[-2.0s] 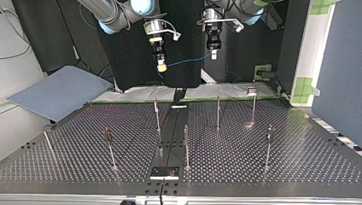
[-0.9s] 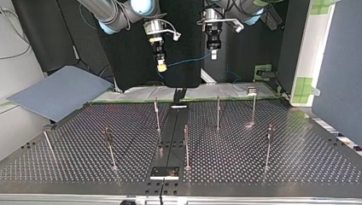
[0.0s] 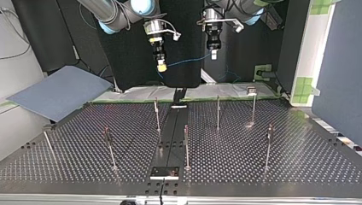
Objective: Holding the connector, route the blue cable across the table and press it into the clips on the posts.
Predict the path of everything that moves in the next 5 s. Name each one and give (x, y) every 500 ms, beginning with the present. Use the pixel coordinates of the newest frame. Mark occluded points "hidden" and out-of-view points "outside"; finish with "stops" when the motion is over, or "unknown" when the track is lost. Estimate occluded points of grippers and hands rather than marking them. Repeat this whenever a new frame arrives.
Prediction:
robot's left gripper: (213, 58) (213, 58) (213, 58) (213, 58) (213, 58) (213, 58) (213, 58) (213, 58) (213, 58) (215, 58) (221, 57)
robot's right gripper: (163, 68) (163, 68) (163, 68) (163, 68) (163, 68) (163, 68) (163, 68) (163, 68) (163, 68) (165, 67) (169, 59)

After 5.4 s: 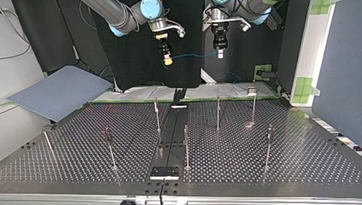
blue cable with connector: (208, 55) (213, 65) (220, 73) (226, 79) (232, 82) (241, 89) (250, 101) (256, 111) (259, 118) (261, 125) (262, 131)
robot's left gripper: (220, 57) (224, 66) (233, 78) (251, 78) (255, 83) (265, 97) (281, 109) (285, 117) (289, 127) (293, 133) (294, 141)
robot's right gripper: (168, 60) (172, 70) (177, 83) (183, 91) (191, 94) (196, 101) (203, 107) (209, 117) (216, 124) (221, 132) (220, 139)

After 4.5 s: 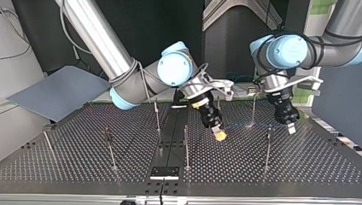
blue cable with connector: (261, 125) (262, 131) (262, 132) (262, 132) (262, 131) (262, 130) (262, 130) (260, 133) stops
robot's left gripper: (292, 132) (294, 140) (295, 145) (294, 140) (286, 127) (282, 110) (275, 108) (261, 121) (252, 128) (252, 140) (250, 140)
robot's right gripper: (220, 132) (220, 139) (218, 139) (215, 139) (215, 139) (214, 139) (213, 139) (209, 141) stops

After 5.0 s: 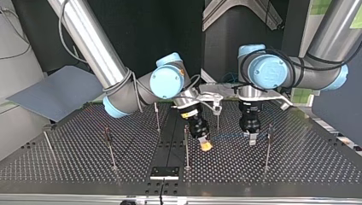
blue cable with connector: (258, 133) (257, 126) (256, 119) (253, 111) (250, 103) (247, 95) (247, 97) (247, 100) (246, 105) (245, 110) (244, 110)
robot's left gripper: (250, 140) (252, 138) (250, 125) (244, 112) (239, 97) (232, 87) (233, 96) (233, 102) (236, 110) (238, 116) (237, 116)
robot's right gripper: (207, 142) (207, 140) (204, 128) (199, 115) (196, 104) (196, 93) (195, 99) (193, 101) (187, 104) (182, 110) (179, 111)

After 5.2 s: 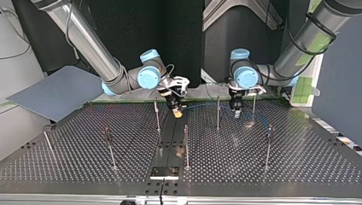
blue cable with connector: (243, 109) (242, 104) (241, 100) (239, 98) (239, 98) (239, 98) (239, 99) (239, 100) (238, 100) (236, 103) (234, 106)
robot's left gripper: (235, 114) (234, 101) (223, 93) (206, 90) (202, 95) (204, 108) (202, 112) (203, 111) (202, 110) stops
robot's right gripper: (179, 111) (179, 111) (179, 111) (176, 112) (174, 112) (174, 112) (174, 112) (174, 112) (174, 112) (171, 115) (168, 117)

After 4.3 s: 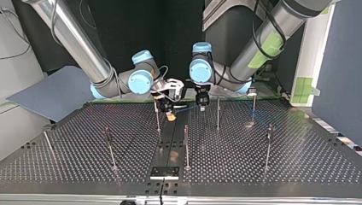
blue cable with connector: (238, 101) (235, 105) (232, 108) (229, 110) (226, 111) (225, 115) (223, 119) (222, 124) (220, 130) (219, 135) (217, 132)
robot's left gripper: (202, 110) (200, 110) (199, 112) (203, 118) (208, 129) (205, 129) (205, 138) (207, 145) (212, 155) (212, 153) (210, 146)
robot's right gripper: (173, 114) (169, 117) (166, 117) (157, 122) (152, 124) (153, 123) (154, 125) (149, 131) (142, 140) (138, 142) (136, 142)

